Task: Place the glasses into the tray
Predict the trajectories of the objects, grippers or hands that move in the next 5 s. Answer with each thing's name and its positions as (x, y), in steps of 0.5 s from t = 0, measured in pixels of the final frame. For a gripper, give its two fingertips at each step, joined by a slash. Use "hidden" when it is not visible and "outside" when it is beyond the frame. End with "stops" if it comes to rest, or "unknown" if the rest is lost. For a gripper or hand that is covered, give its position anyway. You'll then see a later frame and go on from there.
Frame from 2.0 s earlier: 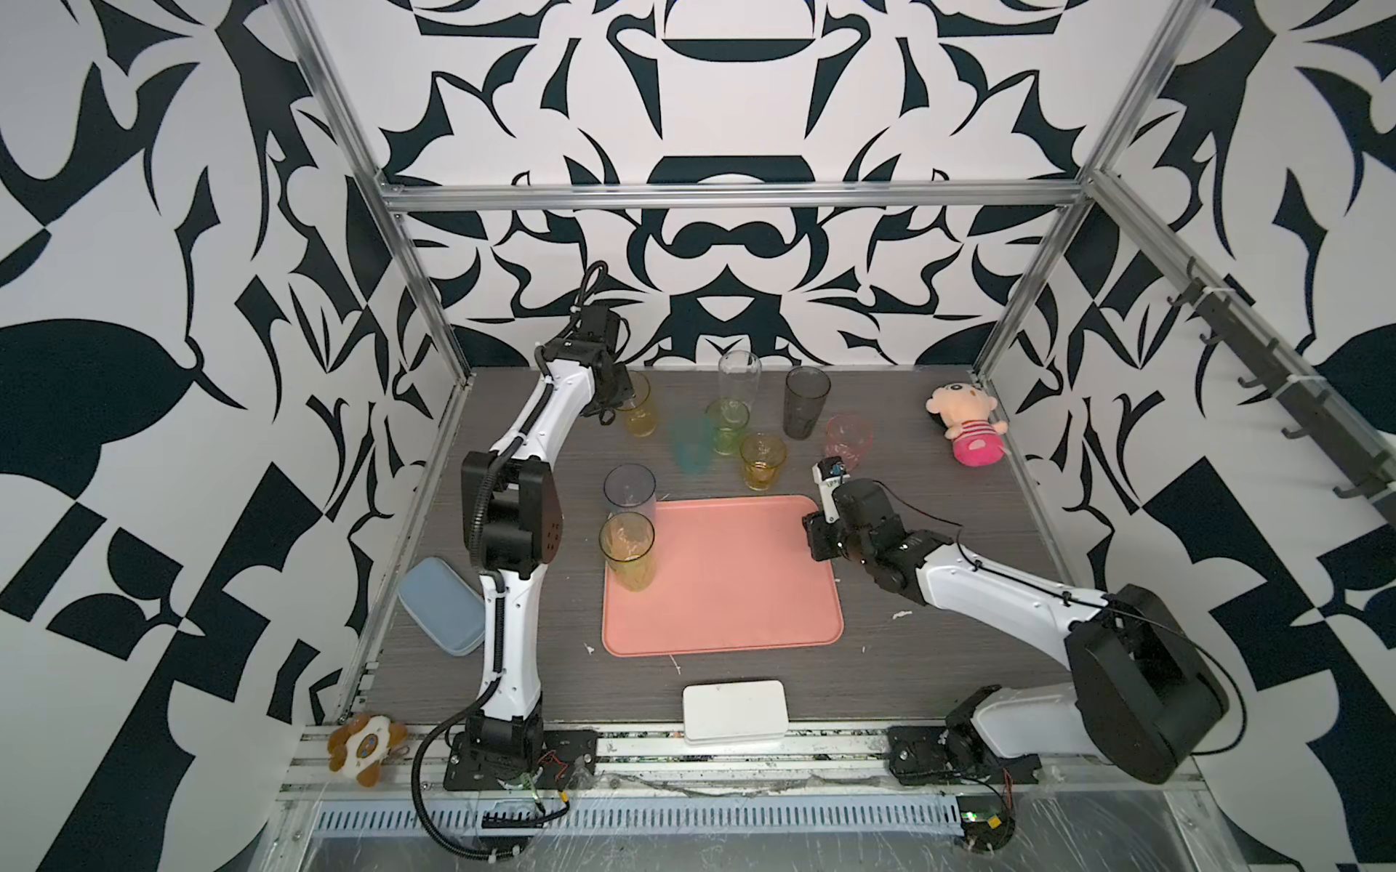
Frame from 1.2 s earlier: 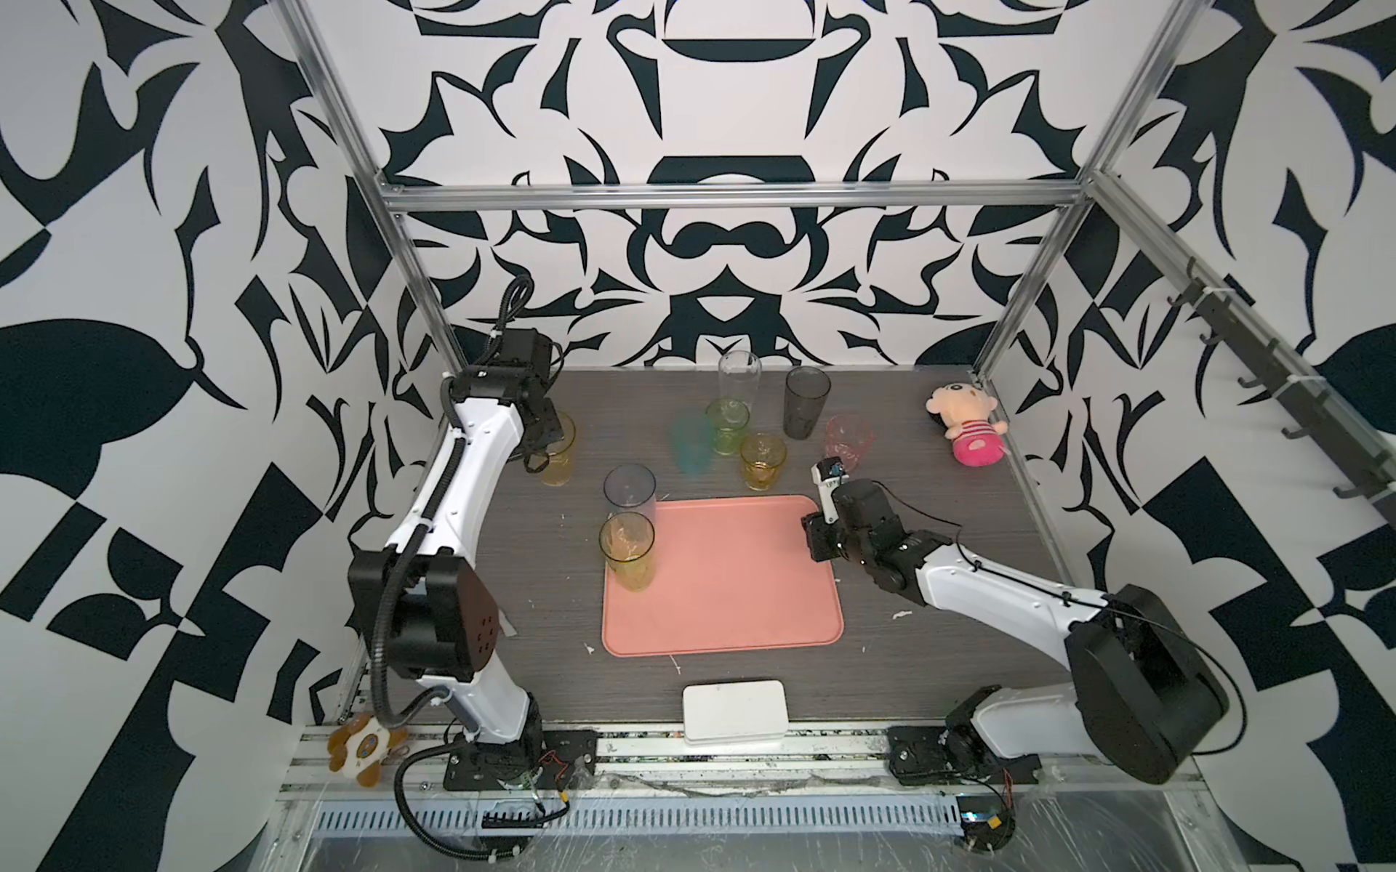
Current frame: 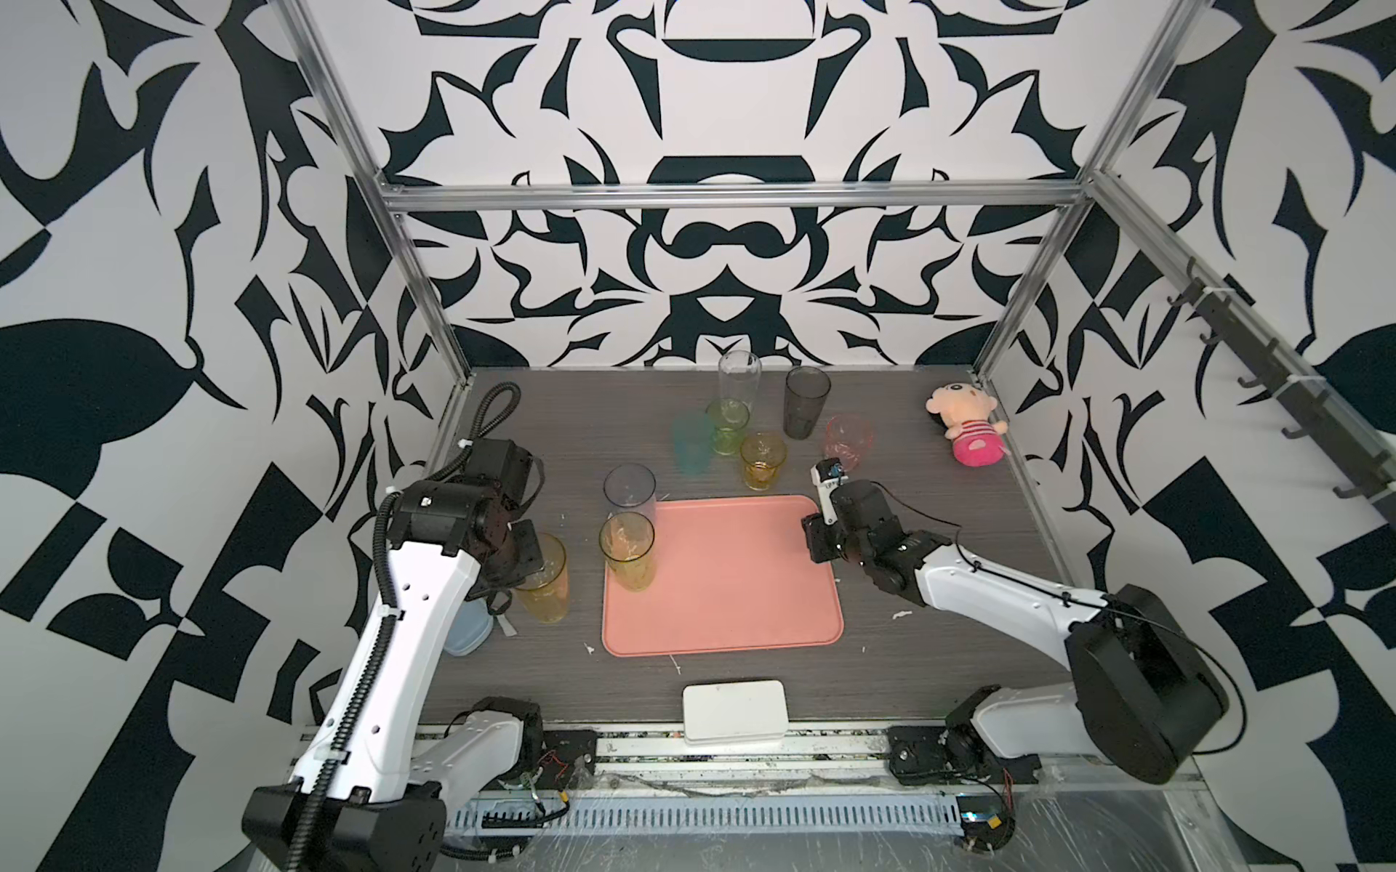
tall amber glass: (543, 578) (569, 602) (588, 617) (606, 617) (621, 612) stops
robot's left gripper: (505, 575)/(511, 574) (532, 595)/(537, 594) (557, 610)/(561, 609) (574, 609)/(578, 608) (592, 602)/(597, 602) (599, 602)/(603, 602) (600, 602)/(605, 602) (603, 600)/(608, 600) (597, 600)/(618, 598) (598, 572)/(631, 569) (560, 525)/(617, 520)

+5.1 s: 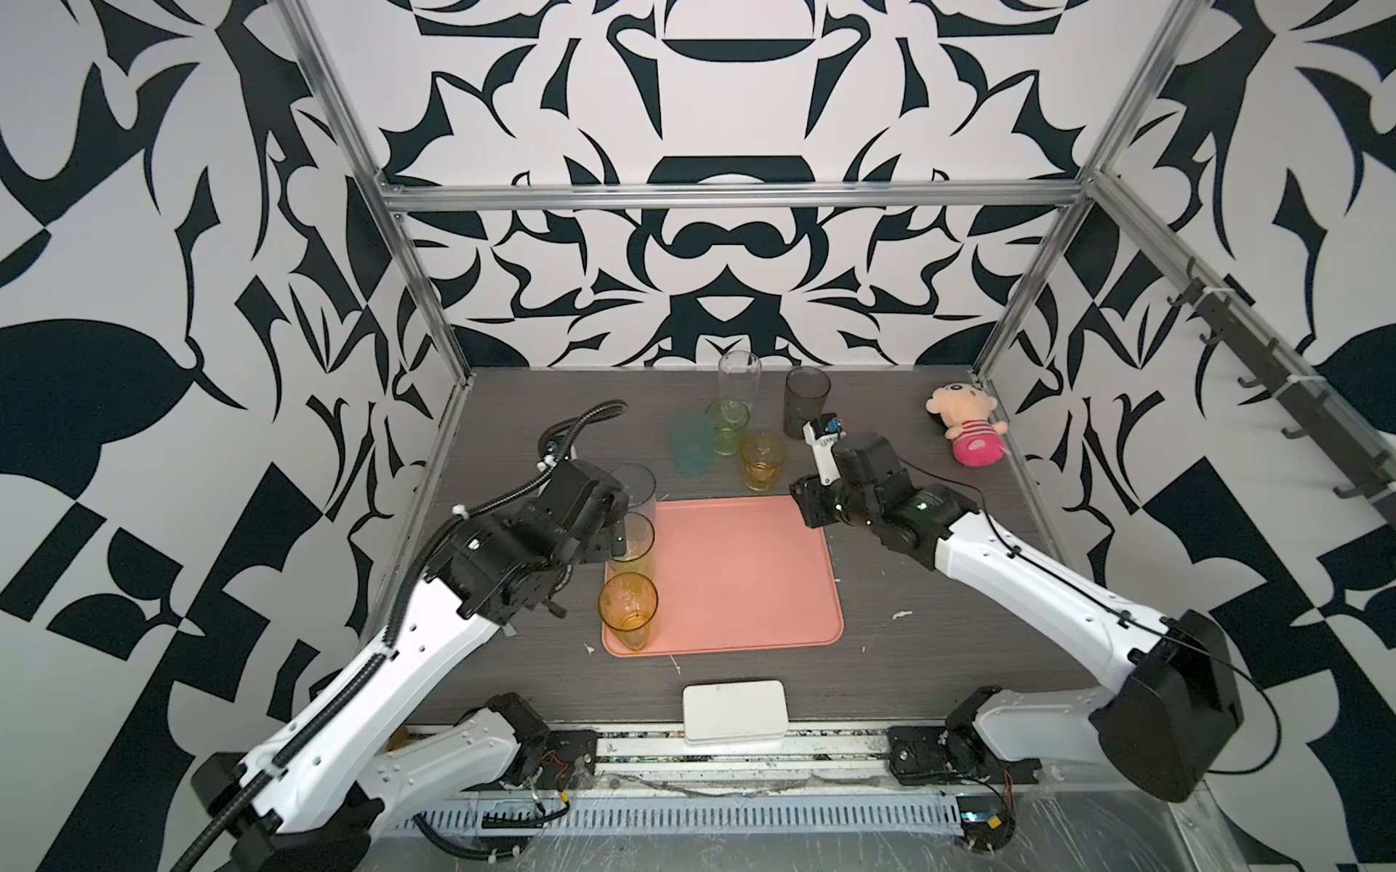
robot's left gripper: (548, 521)/(612, 515) (515, 525)/(586, 523) (503, 526)/(576, 521) stops
robot's right gripper: (791, 491)/(810, 486) (766, 447)/(787, 446) (765, 406)/(789, 407) (752, 380)/(778, 380) (752, 370)/(777, 372) (752, 364)/(774, 366) (749, 368)/(771, 372) (745, 364)/(766, 368) stops

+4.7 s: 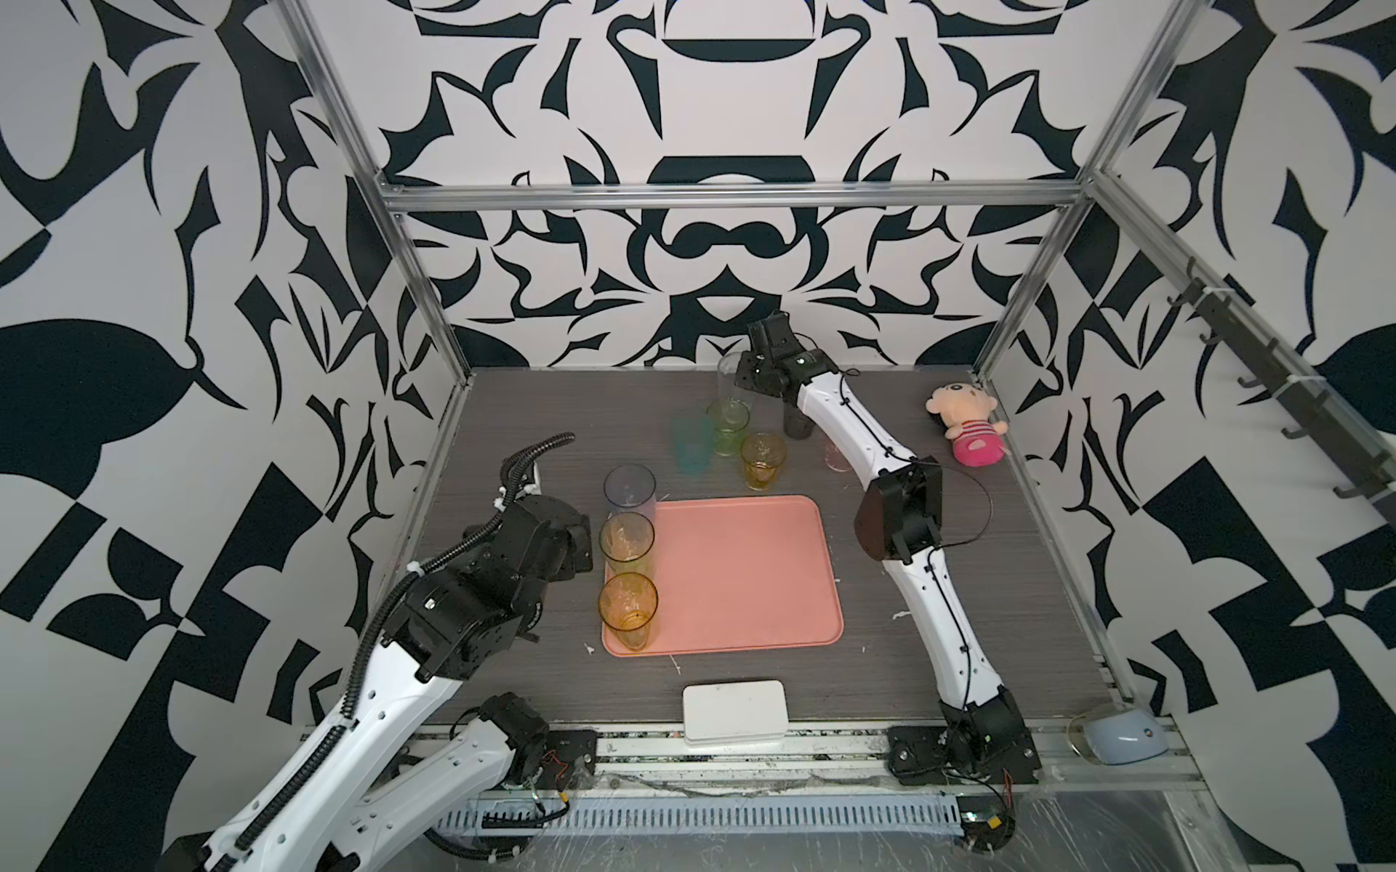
tall clear glass: (735, 386) (733, 386) (730, 386) (727, 385) (729, 377) (743, 367) (747, 387) (730, 440) (726, 461) (722, 482) (718, 497)
robot's right gripper: (744, 371)/(760, 375) (746, 372)/(757, 375) (748, 372)/(753, 373) (750, 377)/(751, 377) (751, 378)/(752, 379) (779, 341)/(779, 341) (780, 379)/(781, 379) (756, 427)/(757, 427) (754, 463)/(754, 463) (745, 478)/(745, 478) (742, 484)/(742, 484)

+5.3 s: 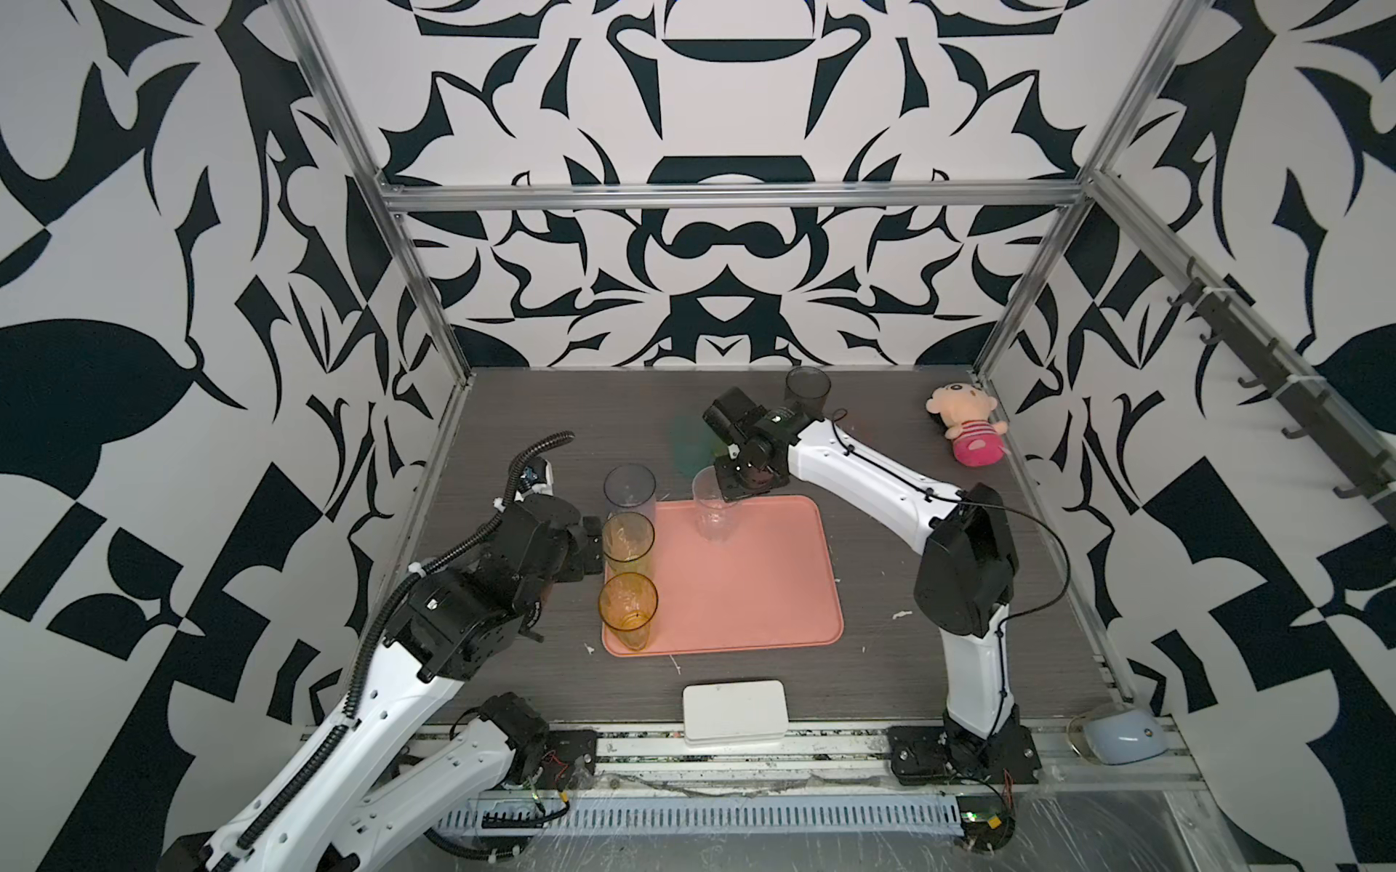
robot's right gripper: (739, 488)/(741, 487) (731, 489)/(744, 485) (728, 468)/(752, 463) (725, 427)/(752, 421) (708, 398)/(734, 391) (716, 407)/(737, 403) (707, 417)/(727, 414) (701, 419)/(719, 416) (699, 424)/(716, 421) (700, 433)/(710, 431) (703, 431)/(705, 431)

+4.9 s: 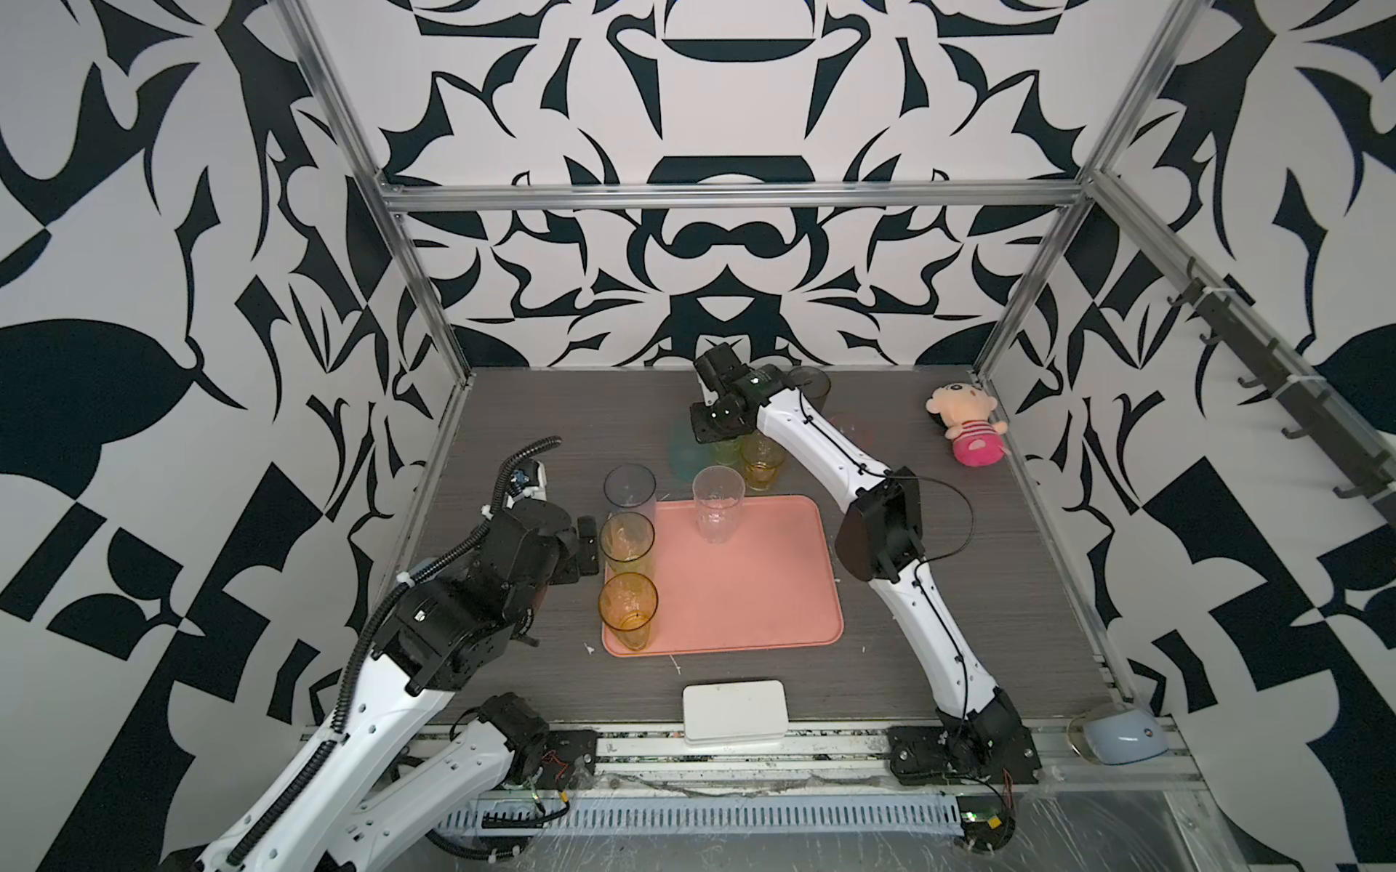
frosted teal glass: (687, 447) (682, 443) (683, 434) (690, 404) (730, 396) (791, 433) (813, 485) (797, 537) (770, 553) (747, 560) (726, 566)
robot's left gripper: (517, 525)/(589, 521) (518, 525)/(589, 521) (518, 525)/(589, 521) (517, 525)/(588, 521) (531, 527)/(600, 523) (543, 523)/(611, 519) stops
robot's right gripper: (702, 431)/(706, 431) (704, 430)/(704, 430) (705, 423)/(705, 423) (714, 395)/(714, 395) (758, 383)/(758, 383) (830, 420)/(830, 420) (850, 480)/(850, 480) (828, 534)/(829, 534) (801, 546)/(801, 546) (774, 560)/(775, 560) (752, 559)/(752, 559)

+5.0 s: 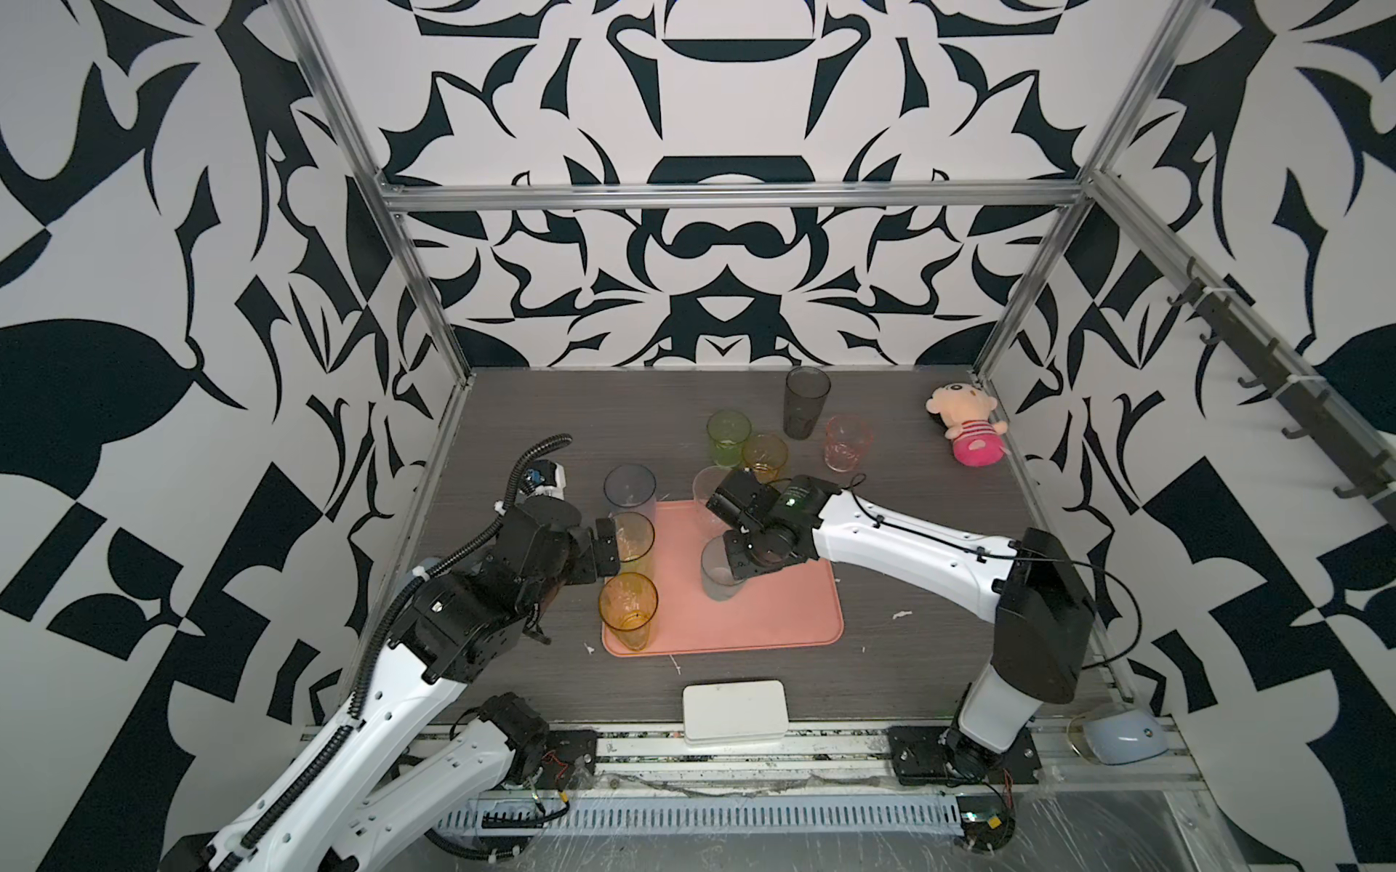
robot's right gripper: (751, 559)/(751, 559) (745, 560)/(746, 560) (741, 558)/(745, 557) (742, 549)/(745, 548) (733, 536)/(741, 534) (763, 467)/(777, 465) (839, 387)/(859, 389) (829, 370)/(847, 373) (825, 375)/(845, 379) (816, 382)/(836, 387) (818, 387)/(830, 390)

